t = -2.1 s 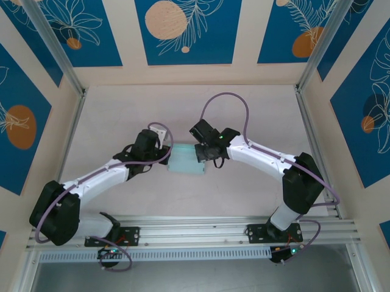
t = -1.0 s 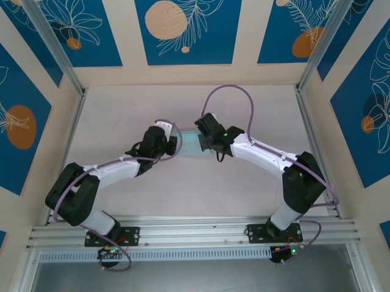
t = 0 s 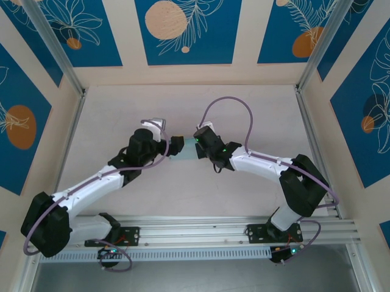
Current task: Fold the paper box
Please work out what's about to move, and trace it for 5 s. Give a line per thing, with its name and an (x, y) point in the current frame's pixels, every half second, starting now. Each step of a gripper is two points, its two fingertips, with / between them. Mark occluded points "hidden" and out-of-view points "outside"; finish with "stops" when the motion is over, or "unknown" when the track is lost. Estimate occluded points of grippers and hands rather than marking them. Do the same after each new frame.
robot's left gripper: (161, 133)/(181, 137) (159, 138)/(178, 137) (165, 139)/(177, 138) (166, 140)/(174, 138) (157, 143)/(166, 140) (161, 144)/(166, 142) (164, 144)/(164, 144) (163, 145)/(163, 145) (163, 148)/(163, 148) stops
robot's right gripper: (205, 142)/(205, 142) (204, 142)/(204, 142) (203, 142)/(203, 142) (203, 142)/(203, 142) (202, 142)/(202, 142) (201, 142)/(201, 142) (201, 142)/(201, 142) (200, 142)/(201, 142) (198, 143)/(202, 142) (192, 148)/(204, 143) (198, 133)/(210, 133)

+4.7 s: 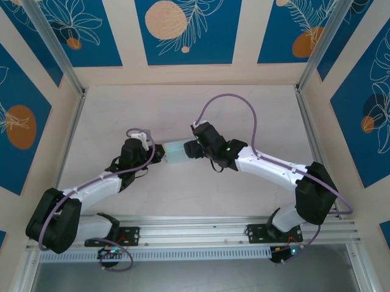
light blue paper box: (182, 151) (182, 151) (181, 152) (179, 152) (177, 153) (179, 153) (186, 149) (190, 147) stops
robot's left gripper: (164, 148)/(164, 148) (164, 148)/(164, 148) (164, 149)/(164, 149) (162, 151)/(164, 150) (157, 174)/(159, 173) (154, 162)/(165, 159) (168, 149)/(175, 148) (164, 145)/(177, 142) (125, 144)/(146, 141) (104, 151)/(127, 150) (109, 147)/(131, 147)
robot's right gripper: (189, 145)/(203, 140) (198, 135)/(210, 136) (199, 142)/(205, 144) (199, 143)/(203, 144) (205, 163)/(209, 164) (198, 151)/(208, 152) (197, 147)/(207, 149) (203, 143)/(215, 145) (228, 134)/(249, 138) (243, 137)/(265, 138) (251, 133)/(272, 136)

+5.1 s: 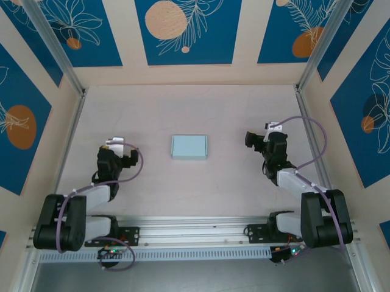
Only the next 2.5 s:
robot's left gripper: (111, 146)/(133, 147) (116, 143)/(137, 145) (121, 140)/(141, 143) (121, 137)/(141, 140) stops

